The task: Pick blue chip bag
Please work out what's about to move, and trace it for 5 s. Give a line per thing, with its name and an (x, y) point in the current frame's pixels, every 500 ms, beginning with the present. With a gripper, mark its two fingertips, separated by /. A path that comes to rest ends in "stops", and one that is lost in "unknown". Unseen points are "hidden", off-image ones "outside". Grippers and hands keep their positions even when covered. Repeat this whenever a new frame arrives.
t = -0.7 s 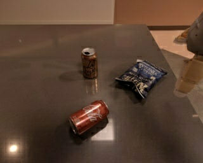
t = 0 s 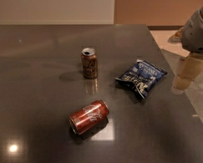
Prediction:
blue chip bag: (142, 78) (142, 78) (142, 78) (142, 78) (142, 78) (142, 78) (142, 78) (142, 77) (143, 76) (144, 74) (144, 67)
robot gripper: (168, 41)/(177, 93) (156, 42)/(170, 88) (149, 44)/(166, 85) (147, 47)/(168, 84) (144, 49)/(167, 84) (141, 52)/(164, 84) (138, 54)/(161, 85) (139, 62)/(155, 82) (143, 64)/(153, 77) (147, 64)/(153, 72) (147, 56)/(152, 64)

